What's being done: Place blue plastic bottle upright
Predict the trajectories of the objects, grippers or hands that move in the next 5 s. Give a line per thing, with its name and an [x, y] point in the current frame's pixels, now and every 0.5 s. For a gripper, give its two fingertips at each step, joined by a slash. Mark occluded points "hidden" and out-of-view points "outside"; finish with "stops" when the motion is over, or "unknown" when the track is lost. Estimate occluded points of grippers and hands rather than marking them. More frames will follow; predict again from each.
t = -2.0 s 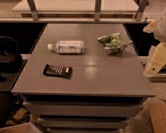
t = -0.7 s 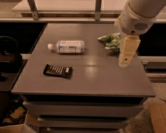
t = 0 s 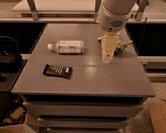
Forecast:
clear plastic bottle with blue and white label: [67, 47] [67, 47] [67, 47] [67, 47] [67, 47] [67, 47] [67, 47] [67, 47] [67, 47] [67, 45] [66, 42]
robot gripper with beige fingers: [106, 62]/[97, 22] [97, 59]/[89, 21] [82, 56]/[78, 20] [69, 54]/[66, 21] [58, 53]/[56, 21] [57, 55]/[55, 25] [60, 57]/[59, 28] [62, 56]/[61, 32] [63, 54]/[63, 39] [62, 51]/[61, 40] [60, 47]/[60, 36]

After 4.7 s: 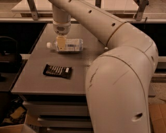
clear plastic bottle with blue and white label: [66, 45] [65, 40] [60, 37] [53, 37] [45, 35] [43, 36] [40, 37] [39, 37] [38, 38] [39, 39] [39, 40]
robot gripper with beige fingers: [61, 50]/[61, 40] [60, 45]/[60, 34] [54, 42]/[55, 31] [46, 40]/[48, 29] [38, 37]/[42, 27] [36, 38]/[40, 28] [33, 38]/[38, 29] [32, 39]/[37, 29] [32, 40]/[37, 30] [32, 41]/[37, 31] [32, 42]/[38, 32]

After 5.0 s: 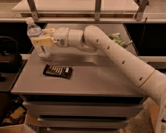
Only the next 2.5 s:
clear plastic bottle with blue and white label: [39, 40] [40, 39] [41, 39] [42, 39] stops
robot gripper with beige fingers: [32, 42]/[38, 32] [33, 42]/[39, 32] [34, 41]/[40, 32] [33, 49]/[47, 27] [36, 48]/[49, 26] [41, 47]/[54, 24]

